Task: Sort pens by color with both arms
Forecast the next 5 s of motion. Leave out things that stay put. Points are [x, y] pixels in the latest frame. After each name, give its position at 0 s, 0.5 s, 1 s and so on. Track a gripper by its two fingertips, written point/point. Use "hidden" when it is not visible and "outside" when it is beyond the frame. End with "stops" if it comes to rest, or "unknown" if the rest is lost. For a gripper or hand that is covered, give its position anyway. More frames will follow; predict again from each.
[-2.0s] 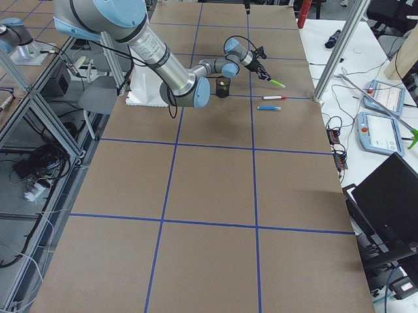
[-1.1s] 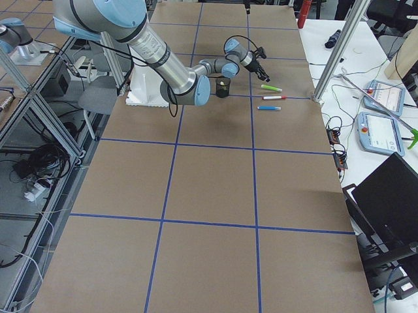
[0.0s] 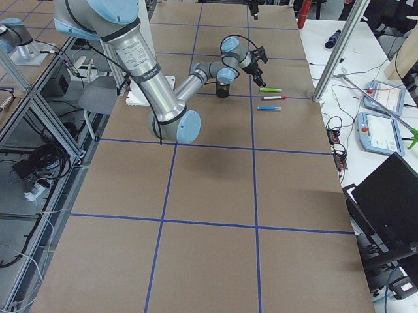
yellow marker: hidden hidden hidden hidden hidden hidden hidden hidden hidden [231, 68] [254, 63]
robot's left gripper: [253, 17]/[256, 21] [244, 33]/[248, 41] [235, 48]/[239, 58] [234, 60]/[239, 71] [228, 72]/[231, 84] [224, 76]/[227, 87] [222, 80]/[223, 87] [222, 82]/[223, 85] [221, 77]/[222, 79] [226, 59]/[227, 62] [252, 53]/[252, 54]
robot's right gripper: [262, 75]/[265, 86] [261, 105]/[264, 119] [261, 129]/[265, 143] [258, 138]/[261, 153] [256, 147]/[260, 162] [256, 151]/[260, 166] [256, 151]/[260, 166] [256, 152]/[260, 167] [257, 155]/[262, 170] [258, 154]/[263, 169] [260, 152]/[264, 168]

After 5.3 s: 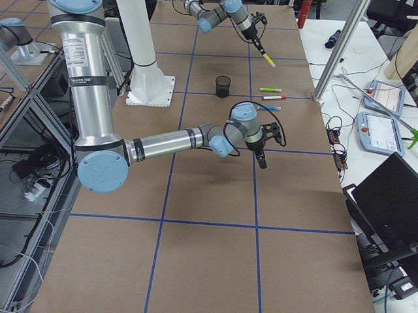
yellow marker: [268, 59] [273, 65] [277, 70] [279, 75] [277, 78] [274, 82] stops
robot's left gripper: [264, 53]/[265, 55] [277, 62]/[278, 63] [275, 68]/[276, 69] [273, 71]/[274, 72] [272, 72]/[272, 74] [270, 69]/[272, 74] [272, 58]/[273, 65] [271, 33]/[270, 42] [263, 9]/[261, 16] [252, 1]/[251, 6] outside/[249, 4]
robot's right gripper: [260, 152]/[264, 168] [260, 150]/[264, 166] [260, 150]/[264, 166] [260, 151]/[264, 167] [260, 151]/[264, 167] [260, 150]/[265, 166] [265, 147]/[269, 163] [271, 149]/[275, 166] [271, 160]/[276, 179] [270, 174]/[273, 195] [269, 177]/[272, 198]

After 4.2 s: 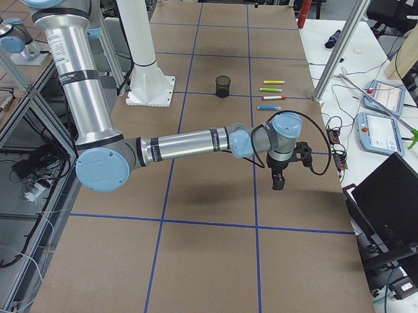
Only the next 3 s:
robot's left gripper: [258, 3]/[256, 9] [250, 0]/[249, 5] outside/[248, 3] outside/[246, 4] stops
robot's right gripper: [271, 168]/[275, 188] [270, 175]/[273, 197] [267, 179]/[270, 200] [266, 182]/[268, 203] stops

